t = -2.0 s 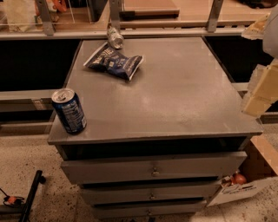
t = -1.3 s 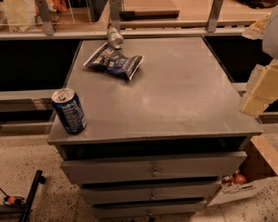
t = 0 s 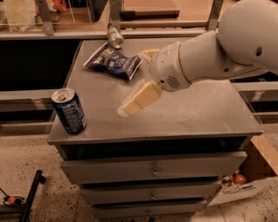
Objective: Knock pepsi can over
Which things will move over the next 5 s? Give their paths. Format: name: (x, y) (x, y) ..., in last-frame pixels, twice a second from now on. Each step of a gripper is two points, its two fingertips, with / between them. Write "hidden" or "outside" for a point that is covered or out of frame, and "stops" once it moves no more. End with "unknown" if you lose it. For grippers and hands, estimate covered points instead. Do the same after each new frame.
white robot gripper with yellow fingers: (122, 113)/(140, 54) (115, 112)/(133, 53) (111, 111)/(130, 54) (98, 111)/(116, 55) (92, 115)/(104, 60) (88, 120)/(96, 67) (85, 124)/(89, 72) (82, 129)/(86, 78) (78, 133)/(84, 84) (75, 137)/(81, 87) (72, 139)/(79, 88)

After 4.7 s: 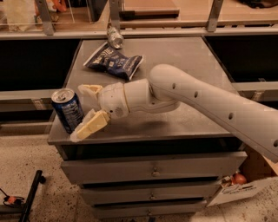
blue Pepsi can: (69, 111) (69, 111) (69, 111) (69, 111) (69, 111) (69, 111) (82, 105) (97, 97) (107, 91) (116, 88) (124, 89)
white robot gripper with yellow fingers: (73, 138)/(80, 88) (71, 139)/(79, 88) (67, 136)/(75, 90) (62, 129)/(70, 94) (60, 126)/(68, 97) (60, 123)/(68, 98) (74, 117)/(81, 92) (90, 109)/(96, 85) (100, 103)/(106, 80) (110, 100)/(115, 77) (120, 101)/(122, 79)

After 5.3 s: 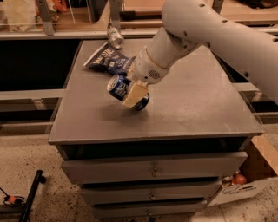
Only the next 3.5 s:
blue Pepsi can: (128, 92) (132, 94) (133, 94) (141, 90) (148, 85) (153, 84) (154, 89) (152, 90)
white robot gripper with yellow fingers: (125, 104)/(127, 83) (130, 106)/(131, 85) (132, 107)/(132, 85) (139, 102)/(140, 81) (146, 98)/(147, 78) (151, 97)/(152, 77) (152, 102)/(154, 82) (151, 103)/(152, 83)

